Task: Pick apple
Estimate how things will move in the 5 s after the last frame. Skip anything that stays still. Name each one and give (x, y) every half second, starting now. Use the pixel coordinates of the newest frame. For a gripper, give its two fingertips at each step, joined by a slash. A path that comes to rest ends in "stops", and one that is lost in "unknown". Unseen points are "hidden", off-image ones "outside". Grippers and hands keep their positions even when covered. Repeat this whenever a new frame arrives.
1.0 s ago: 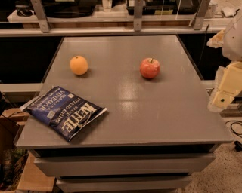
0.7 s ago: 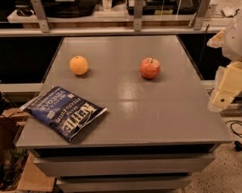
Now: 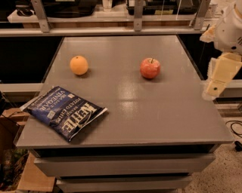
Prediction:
red apple: (150, 68) (150, 68) (150, 68) (150, 68) (150, 68) (150, 68) (150, 69) (149, 69) (148, 68) (150, 62) (152, 56)
robot gripper: (208, 98)/(207, 86) (194, 95)/(194, 84) (181, 92)/(181, 82) (167, 90)/(168, 80) (157, 87)/(158, 78) (149, 84)/(151, 75) (144, 79)/(146, 69) (142, 74)/(143, 64) (141, 73)/(143, 63) (143, 68)/(144, 57) (144, 61)/(146, 51)

